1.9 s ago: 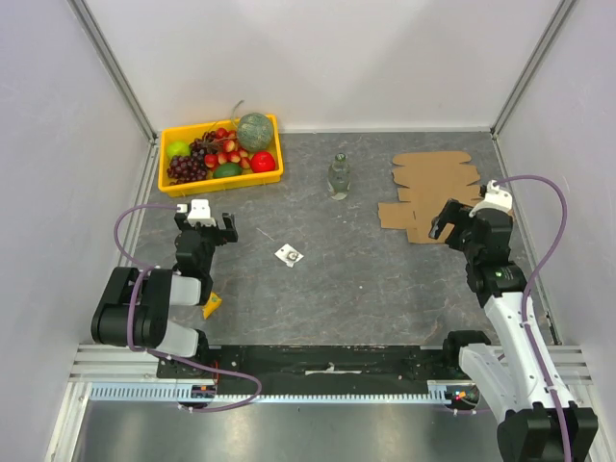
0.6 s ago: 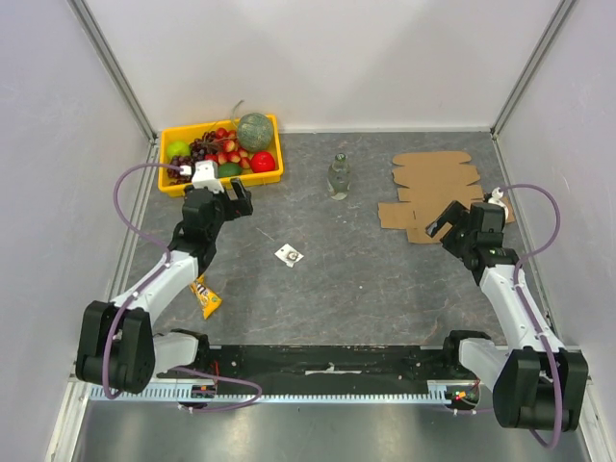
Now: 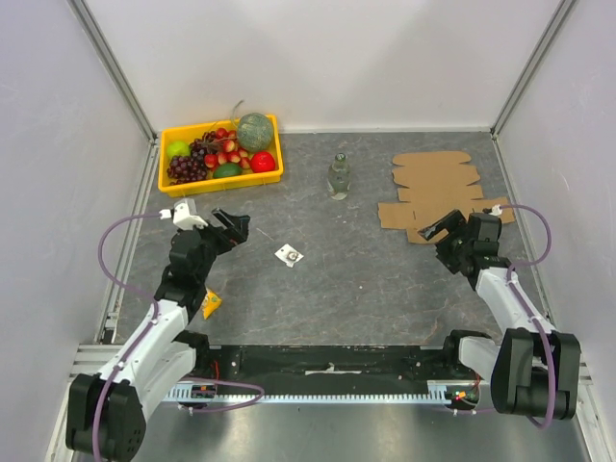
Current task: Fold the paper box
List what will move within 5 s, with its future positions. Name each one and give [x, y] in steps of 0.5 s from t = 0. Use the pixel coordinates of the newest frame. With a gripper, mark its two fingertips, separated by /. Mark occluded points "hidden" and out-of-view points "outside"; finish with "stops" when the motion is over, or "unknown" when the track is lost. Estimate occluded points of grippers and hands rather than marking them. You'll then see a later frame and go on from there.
flat brown cardboard box blank: [440, 199] [440, 199] [440, 199] [440, 199] [440, 199] [440, 200] [418, 224] [395, 248] [373, 258] [351, 258] [338, 258]
robot's left gripper: [224, 227]/[246, 217] [303, 243]/[324, 245] [361, 238]/[379, 236] [372, 222]/[388, 219] [377, 221]/[389, 217] [386, 223]/[386, 223] [381, 237]/[381, 237] [341, 277]/[341, 277] [303, 273]/[303, 273] [273, 294]/[290, 286] [279, 266]/[299, 264]
robot's right gripper: [421, 232]/[437, 253] [432, 220]/[452, 238] [439, 209]/[461, 227] [439, 205]/[461, 222] [439, 203]/[461, 220] [439, 203]/[461, 220] [443, 197]/[465, 215] [448, 194]/[471, 212] [447, 198]/[470, 215] [434, 211]/[459, 227] [410, 249]/[434, 261]

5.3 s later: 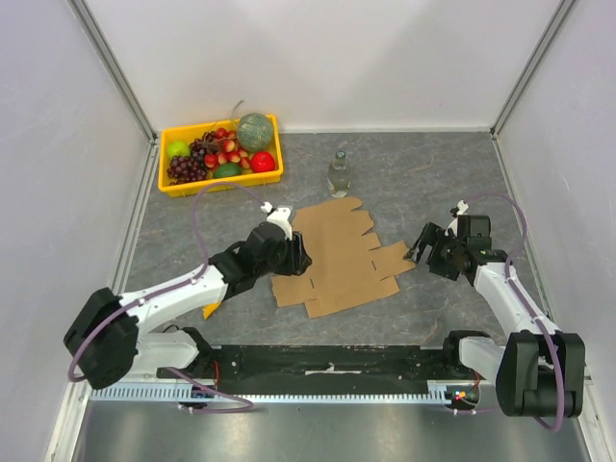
flat brown cardboard box blank: [338, 258] [338, 258] [338, 258] [339, 257] [341, 255] [334, 252] [320, 249] [312, 238] [309, 242] [310, 250] [309, 251]
robot's left gripper: [298, 259]/[310, 260] [307, 256]/[315, 258] [309, 259]/[315, 260] [309, 261]/[314, 262] [304, 253]/[314, 255] [265, 209]/[293, 209] [270, 197]/[294, 205] [308, 193]/[319, 212] [320, 199]/[326, 221] [329, 209]/[331, 230] [335, 219]/[335, 229]
robot's right gripper: [406, 257]/[429, 268] [403, 262]/[422, 271] [400, 258]/[413, 263] [398, 261]/[404, 264] [403, 258]/[403, 258] [379, 244]/[379, 244] [364, 235]/[364, 235] [352, 222]/[352, 222] [350, 231]/[350, 231] stops

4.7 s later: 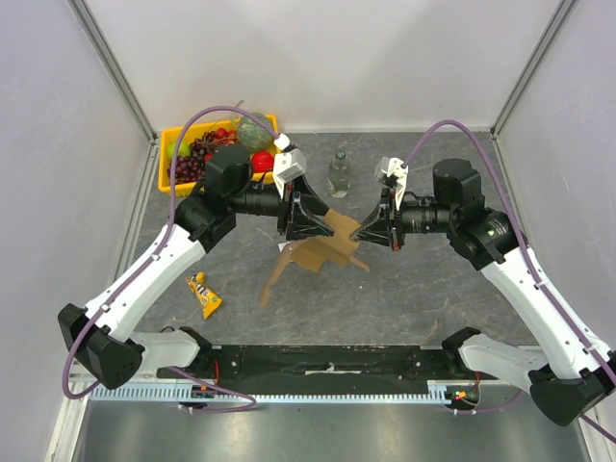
flat brown cardboard box blank: [310, 251] [309, 251] [304, 244] [298, 234] [293, 210] [291, 214] [291, 204] [284, 207] [296, 228] [327, 264] [344, 272]
robot's left gripper: [333, 214]/[334, 232] [337, 220]/[337, 228] [338, 224]/[338, 224] [311, 185]/[311, 185] [303, 166]/[303, 166] [302, 163]/[302, 163] [300, 155]/[300, 155] [292, 149]/[292, 149] [276, 149]/[278, 152] [255, 181]/[276, 182] [248, 193]/[271, 194]
robot's right gripper: [351, 235]/[351, 235] [351, 233]/[351, 233] [349, 233]/[351, 225] [355, 240]/[364, 217] [347, 227]/[359, 200] [341, 219]/[351, 192] [337, 212]/[342, 196] [336, 208]/[336, 208] [348, 194]/[348, 194] [361, 254]/[361, 254] [381, 257]/[381, 257]

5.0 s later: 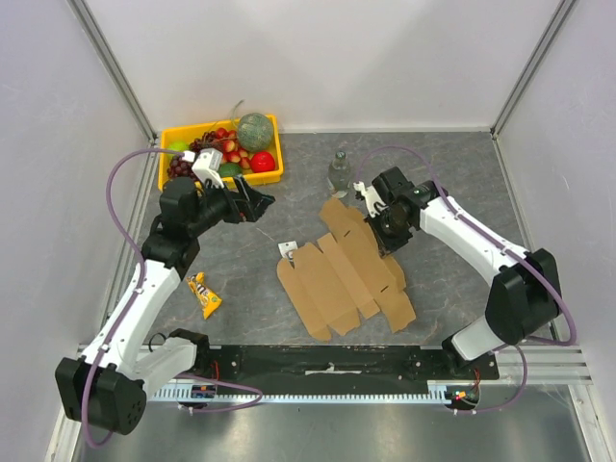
robot's left gripper: [249, 197]/[272, 198] [278, 227]/[298, 233] [299, 231]/[299, 231] [306, 225]/[306, 225] [310, 228]/[310, 228] [321, 232]/[321, 232] [324, 242]/[324, 242] [330, 249]/[330, 249] [331, 253]/[331, 253] [329, 252]/[329, 252] [319, 216]/[319, 216]

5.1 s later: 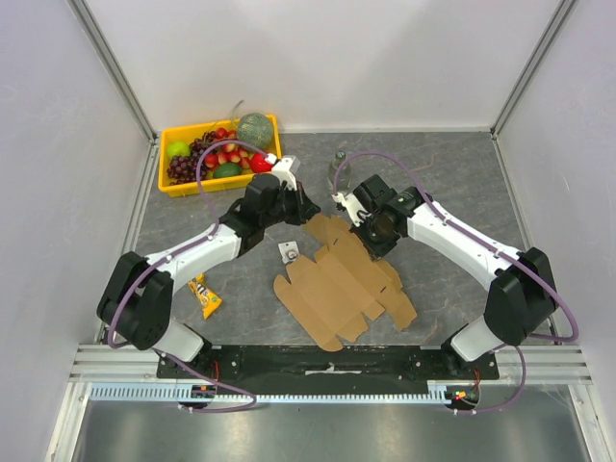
flat brown cardboard box blank: [344, 282] [343, 282] [342, 283] [341, 285] [339, 289] [342, 284] [346, 274] [349, 270] [352, 277] [352, 282] [349, 286]
robot's left gripper: [320, 210]/[320, 210] [325, 209]/[325, 209] [334, 218]/[334, 218] [332, 233]/[332, 233] [340, 235]/[340, 235] [313, 218]/[313, 218] [268, 187]/[280, 184] [281, 206]/[292, 203] [300, 236]/[307, 236] stops
robot's right gripper: [373, 259]/[373, 259] [372, 259]/[372, 259] [372, 259]/[372, 259] [371, 259]/[371, 259] [368, 261]/[368, 261] [373, 252]/[373, 252] [367, 245]/[367, 245] [369, 239]/[369, 239] [369, 237]/[369, 237] [367, 248]/[367, 248] [366, 245]/[366, 245]

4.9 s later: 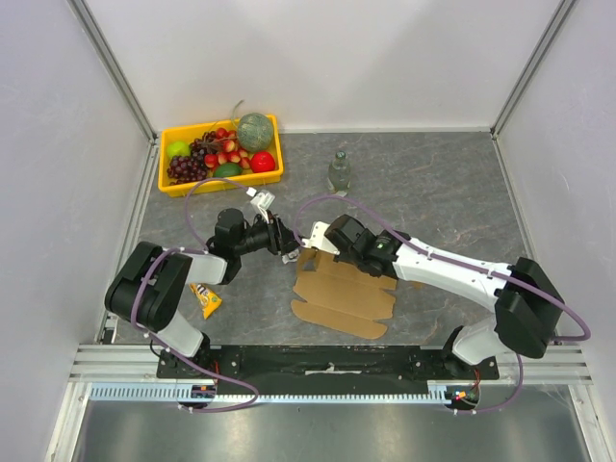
robot's left gripper: [302, 237]/[308, 240] [303, 236]/[308, 239] [306, 240]/[310, 243] [310, 242]/[315, 248] [315, 246]/[322, 254] [315, 246]/[324, 253] [317, 250]/[325, 258] [310, 248]/[316, 256] [305, 243]/[310, 250] [305, 240]/[310, 246] [306, 239]/[310, 245]

